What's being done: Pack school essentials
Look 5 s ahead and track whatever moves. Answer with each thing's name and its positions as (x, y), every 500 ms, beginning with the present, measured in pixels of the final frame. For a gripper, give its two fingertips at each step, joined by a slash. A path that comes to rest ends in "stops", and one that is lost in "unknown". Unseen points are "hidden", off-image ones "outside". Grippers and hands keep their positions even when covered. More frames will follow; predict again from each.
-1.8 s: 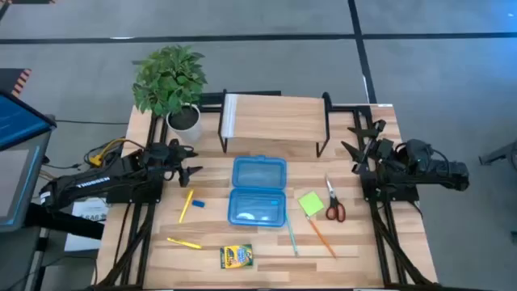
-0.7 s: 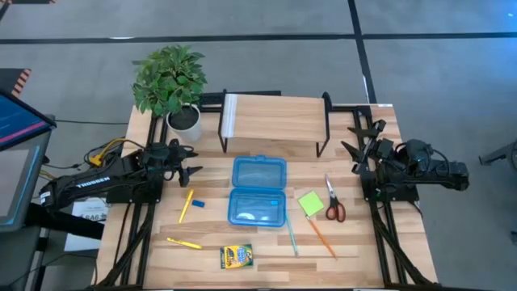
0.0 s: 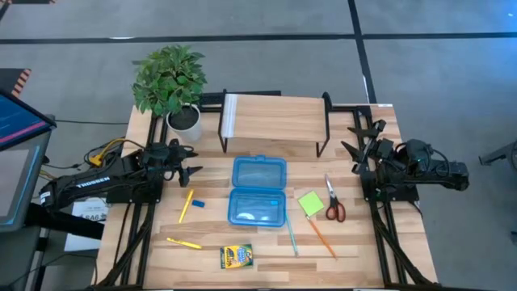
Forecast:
robot's right gripper: (341, 141)/(347, 127) (341, 141)/(348, 127) (352, 135)/(353, 123) (340, 134)/(343, 124) (322, 147)/(328, 141) (330, 184)/(339, 179) (335, 208)/(347, 201) (330, 216)/(341, 210) (329, 215)/(341, 211) (331, 214)/(342, 210) (329, 213)/(336, 210)

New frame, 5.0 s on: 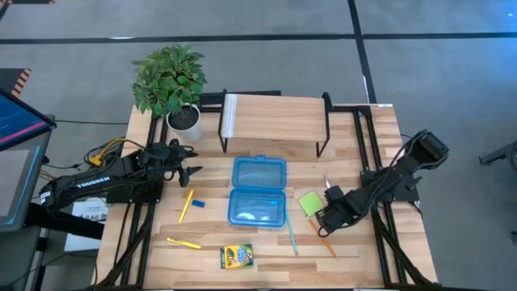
scissors with red and black handles: (332, 201) (334, 199) (300, 194) (278, 195) (269, 201) (267, 204) stops
robot's right gripper: (329, 213)/(336, 210) (335, 208)/(338, 207) (307, 203)/(309, 200) (277, 198)/(278, 195) (274, 203)/(274, 200) (271, 207)/(271, 204) (275, 208)/(275, 204) (275, 210)/(275, 199) (271, 208)/(271, 197) (286, 211)/(289, 200) (282, 219)/(284, 207)

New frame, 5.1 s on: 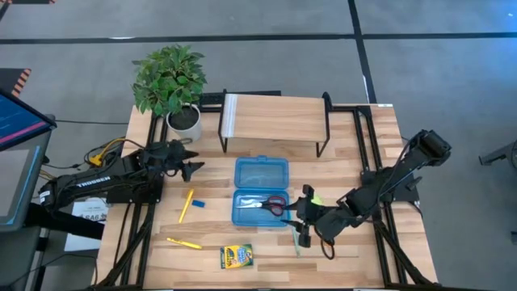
yellow pen: (187, 205) (187, 205) (187, 205) (187, 205) (187, 205) (187, 205) (187, 205) (187, 205) (187, 206) (197, 199) (210, 191)
robot's left gripper: (199, 154)/(204, 162) (198, 148)/(204, 151) (202, 152)/(206, 157) (196, 153)/(202, 161) (188, 175)/(194, 185) (184, 190)/(191, 200) (178, 195)/(186, 204) (180, 200)/(188, 209) (185, 207)/(187, 210) (183, 200)/(184, 201) (217, 191)/(217, 191)
robot's right gripper: (280, 220)/(281, 208) (274, 214)/(276, 203) (273, 211)/(274, 200) (271, 203)/(273, 192) (273, 209)/(274, 197) (272, 208)/(274, 197) (272, 207)/(273, 196) (272, 207)/(273, 196) (271, 205)/(273, 195) (272, 205)/(273, 195) (278, 196)/(280, 185)

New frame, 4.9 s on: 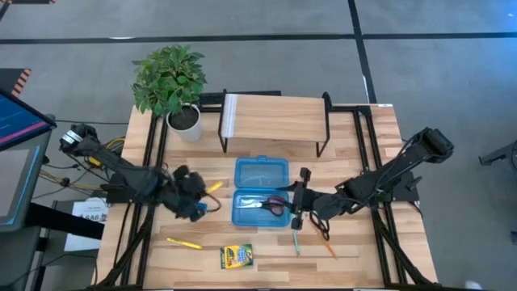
yellow pen: (207, 191) (222, 193) (238, 195) (254, 196) stops
robot's left gripper: (209, 192)/(209, 192) (242, 195)/(242, 196) (253, 199)/(253, 200) (253, 193)/(252, 199) (244, 189)/(243, 198) (215, 197)/(214, 206) (202, 197)/(201, 209) (201, 197)/(199, 209) (201, 201)/(200, 209) (200, 202)/(199, 209) (203, 202)/(203, 204)
robot's right gripper: (275, 199)/(277, 189) (290, 194)/(292, 183) (288, 197)/(291, 186) (288, 197)/(291, 186) (289, 198)/(291, 187) (289, 198)/(291, 187) (287, 195)/(290, 184) stops

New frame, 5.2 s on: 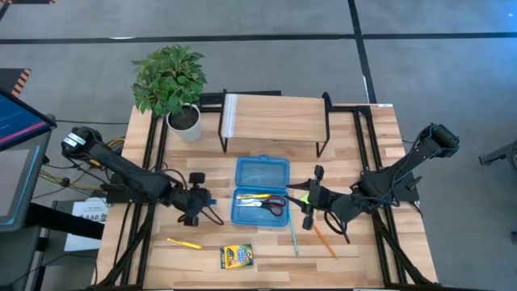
small blue eraser: (210, 201) (233, 197) (244, 197) stops
robot's left gripper: (211, 200)/(210, 202) (234, 196)/(234, 198) (243, 196)/(242, 199) (245, 198)/(245, 201) (246, 193)/(245, 201) (247, 194)/(244, 203) (237, 194)/(235, 205) (236, 194)/(234, 205) (233, 196)/(231, 206) (228, 193)/(226, 204) (218, 190)/(216, 200)
robot's right gripper: (284, 196)/(287, 186) (284, 196)/(287, 186) (284, 195)/(287, 185) (284, 195)/(287, 185) (284, 195)/(287, 185) (285, 195)/(287, 185) (284, 193)/(287, 183) (286, 194)/(289, 184) (305, 200)/(309, 193) (310, 228)/(314, 220) (313, 232)/(317, 226)

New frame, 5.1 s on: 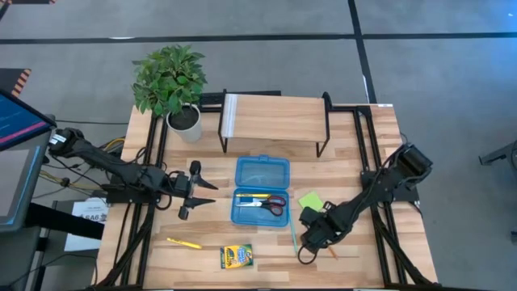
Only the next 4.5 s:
orange pencil: (322, 237) (325, 234) hidden (291, 208) (269, 196) (261, 193) (260, 195) (260, 199) stops
robot's right gripper: (313, 232)/(316, 226) (313, 230)/(317, 225) (316, 228)/(316, 227) (292, 218)/(292, 217) (257, 194)/(257, 193) (251, 199)/(251, 197) (251, 197)/(251, 196) (251, 200)/(251, 195) (261, 202)/(262, 195) (283, 241)/(285, 234)

